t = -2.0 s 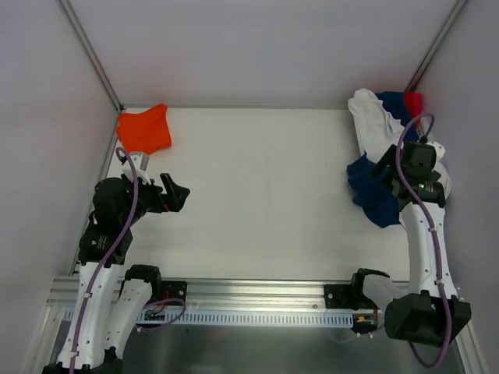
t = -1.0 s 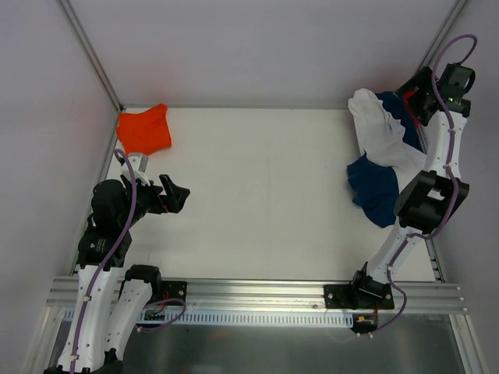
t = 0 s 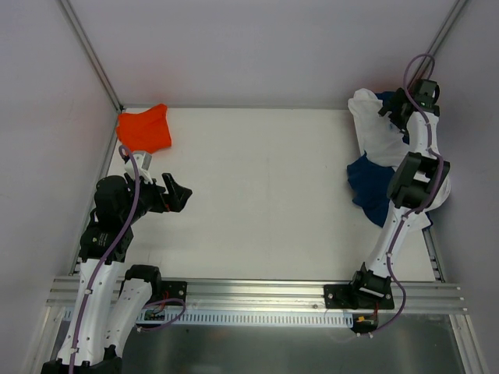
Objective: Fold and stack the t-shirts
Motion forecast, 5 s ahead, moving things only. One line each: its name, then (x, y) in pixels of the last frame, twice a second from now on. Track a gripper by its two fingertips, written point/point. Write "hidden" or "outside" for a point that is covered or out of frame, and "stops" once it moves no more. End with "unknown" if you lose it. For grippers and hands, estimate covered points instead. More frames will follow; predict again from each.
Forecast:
white t-shirt: (401, 157) (401, 157) (401, 157) (401, 157) (401, 157) (397, 150) (349, 160) (221, 219) (254, 226) (269, 224) (273, 224)
robot's left gripper: (166, 188)/(191, 190) (166, 188)/(191, 190) (167, 188)/(192, 190) (168, 188)/(193, 190) (168, 188)/(193, 191) (168, 188)/(193, 191) (166, 188)/(191, 191) (163, 187)/(189, 191) (167, 188)/(192, 192) (194, 199)/(212, 204) (225, 240)/(245, 248)
robot's right gripper: (383, 116)/(402, 131) (397, 107)/(418, 122) (393, 113)/(413, 127) (393, 119)/(406, 128) (399, 123)/(399, 123) (392, 122)/(392, 122) (304, 54)/(304, 54) (268, 153)/(268, 153) (310, 161)/(310, 161) (314, 159)/(314, 159) (326, 155)/(326, 155)

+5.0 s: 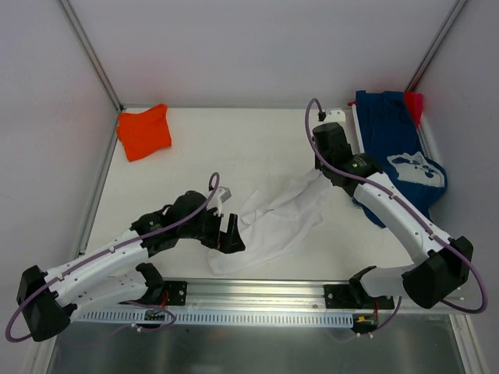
white t-shirt: (273, 224) (274, 223) (275, 223) (275, 223) (275, 223) (275, 223) (274, 223) (282, 221) (292, 222) (282, 236) (265, 238)
robot's left gripper: (225, 239)/(245, 247) (191, 243)/(217, 240) (188, 255)/(215, 249) (208, 255)/(223, 253) (208, 256)/(224, 253) (204, 260)/(228, 255) (218, 260)/(218, 260) (245, 234)/(245, 234) (218, 199)/(219, 199) (171, 192)/(171, 192) (190, 203)/(191, 203)
robot's right gripper: (326, 155)/(326, 155) (326, 160)/(326, 160) (333, 165)/(333, 165) (334, 170)/(334, 170) (336, 172)/(336, 172) (334, 176)/(334, 176) (334, 177)/(334, 177) (342, 176)/(342, 176) (374, 185)/(374, 185) (389, 195)/(389, 195) (339, 198)/(339, 198)

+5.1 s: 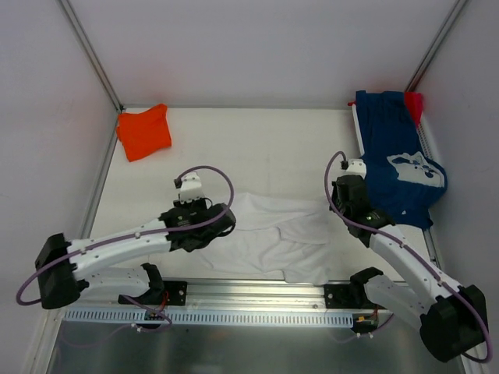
robot's left gripper: (192, 203)/(193, 203) (182, 183)/(208, 176) (171, 185)/(198, 175) (186, 229)/(209, 219) (188, 225)/(209, 213) (182, 213)/(203, 200) (184, 220)/(205, 207) (183, 222)/(203, 209) (183, 219)/(202, 206) (179, 217)/(198, 203) (180, 216)/(199, 203)
robot's right gripper: (337, 196)/(337, 196) (325, 157)/(354, 159) (329, 173)/(359, 177) (326, 209)/(353, 214) (330, 218)/(357, 224) stops

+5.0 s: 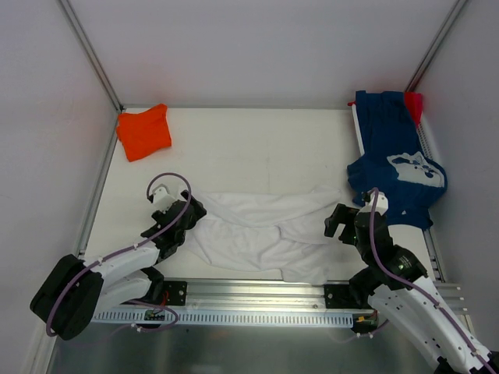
robot's left gripper: (180, 216)/(200, 203) (181, 212)/(200, 199) (179, 209)/(198, 195) (179, 211)/(198, 198) (179, 208)/(198, 194) (182, 208)/(201, 195) (183, 209)/(201, 195) (183, 211)/(201, 198) (183, 214)/(201, 201) (183, 211)/(201, 197) (188, 206)/(203, 195)

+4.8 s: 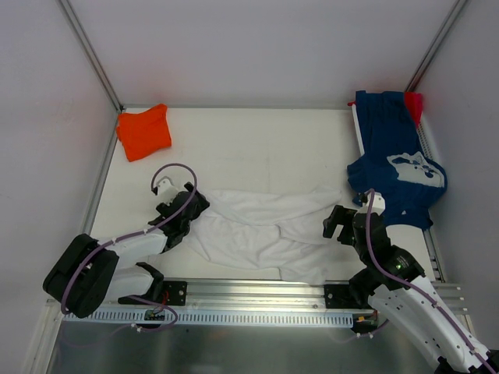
robot's left gripper: (184, 209)/(203, 196) (198, 197)/(198, 196) (195, 193)/(196, 192) (190, 194)/(191, 194) (189, 197)/(189, 197) stops
robot's right gripper: (325, 221)/(352, 225) (325, 221)/(352, 225) (325, 221)/(352, 225) (308, 220)/(334, 224) (315, 228)/(336, 238) (307, 233)/(327, 242) (307, 228)/(328, 235) (310, 227)/(331, 234) (305, 226)/(326, 233) (308, 229)/(323, 234) (316, 233)/(316, 233)

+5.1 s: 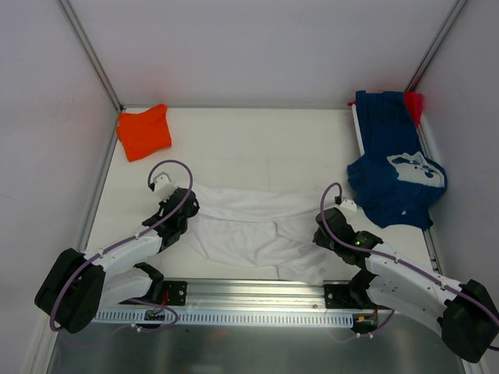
white t-shirt: (259, 229) (253, 231) (251, 233) (253, 249) (249, 318) (249, 355) (242, 289) (240, 260) (244, 252) (241, 230) (237, 214)
robot's left gripper: (189, 200)/(189, 200) (182, 186)/(182, 185) (182, 177)/(183, 177) (150, 214)/(150, 215) (41, 355)/(41, 356) (78, 323)/(78, 325) (158, 200)/(158, 200) (160, 191)/(160, 191) (173, 178)/(174, 177) (179, 161)/(179, 160) (174, 157)/(174, 156)
robot's right gripper: (316, 234)/(316, 234) (317, 205)/(317, 205) (331, 187)/(331, 187) (373, 230)/(373, 230) (470, 364)/(470, 364) (453, 309)/(453, 309) (353, 199)/(353, 199) (330, 188)/(330, 188) (319, 179)/(319, 179) (303, 143)/(303, 143) (292, 137)/(292, 137)

